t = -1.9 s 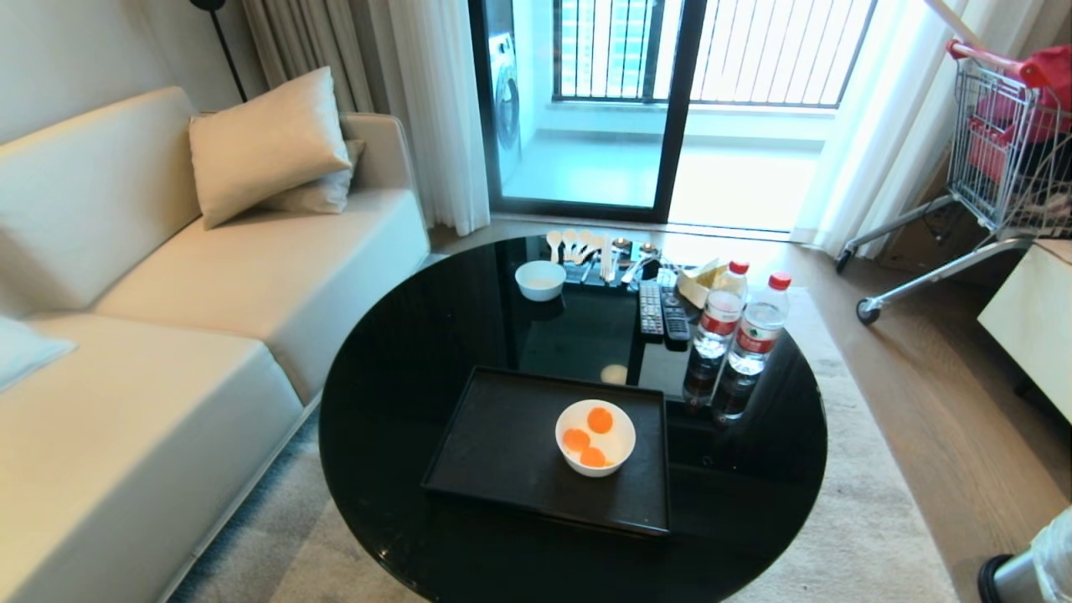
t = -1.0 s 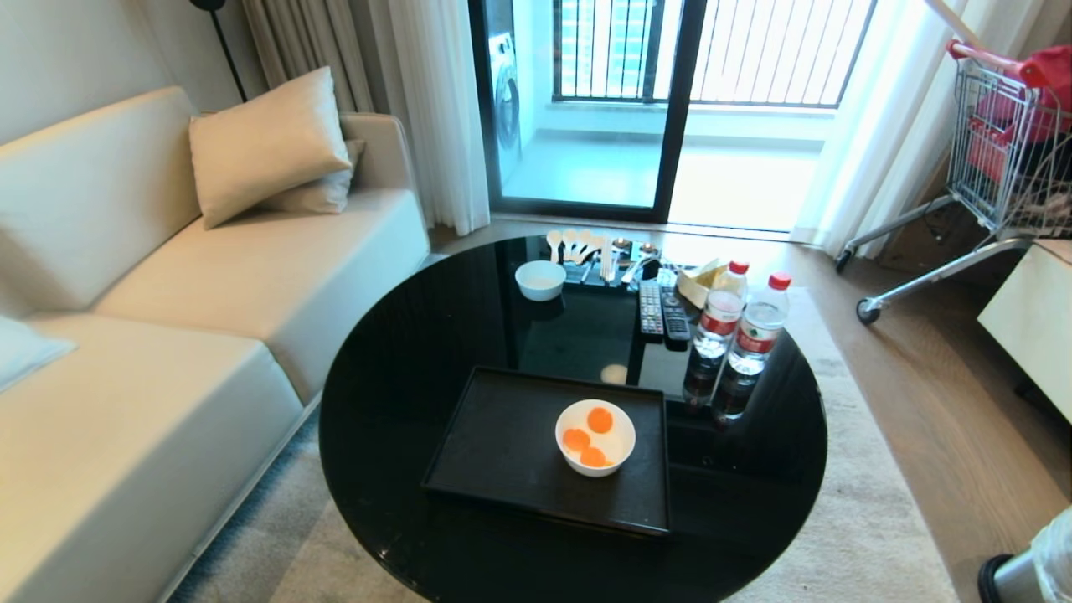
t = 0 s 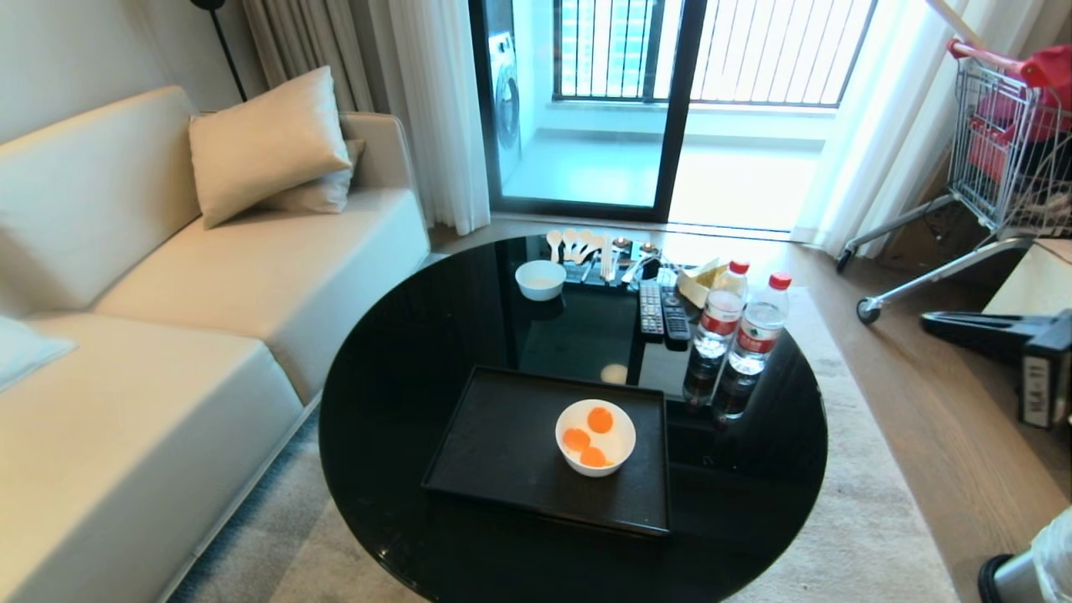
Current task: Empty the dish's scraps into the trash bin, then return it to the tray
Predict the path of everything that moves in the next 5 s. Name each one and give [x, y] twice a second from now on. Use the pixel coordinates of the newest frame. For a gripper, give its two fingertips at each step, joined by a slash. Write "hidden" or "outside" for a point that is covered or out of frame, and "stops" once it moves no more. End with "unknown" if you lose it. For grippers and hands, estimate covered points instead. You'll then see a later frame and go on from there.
robot's right gripper: [916, 321]/[917, 320] [753, 360]/[755, 359] [660, 385]/[662, 385] [620, 416]/[649, 410] [618, 432]/[668, 422] [611, 429]/[669, 424] [604, 429]/[663, 424] [604, 437]/[664, 431] [618, 440]/[651, 436] [633, 438]/[635, 438] [635, 434]/[637, 434]

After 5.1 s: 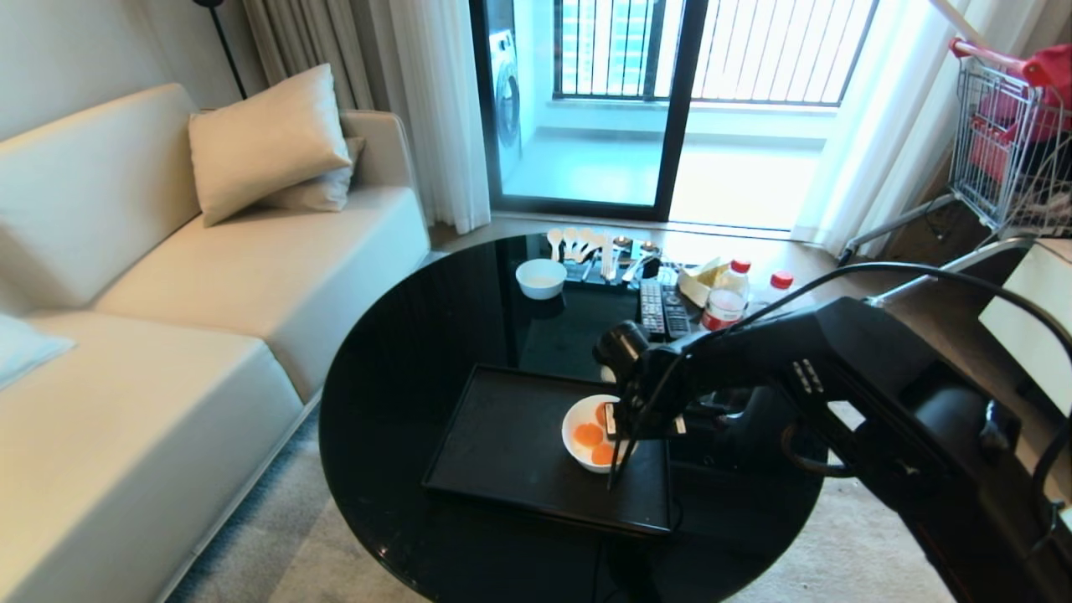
white bowl with carrot slices: [601, 432] [630, 411] [688, 404] [795, 459] [933, 537] [1030, 585] [1030, 586] [1017, 581] [1019, 584] [1020, 577] [1022, 573]
robot's right gripper: [637, 431]/[639, 431] [666, 418]/[669, 419] [721, 405]/[724, 406] [836, 466]/[839, 467] [969, 552]/[974, 554] outside outside outside outside outside outside

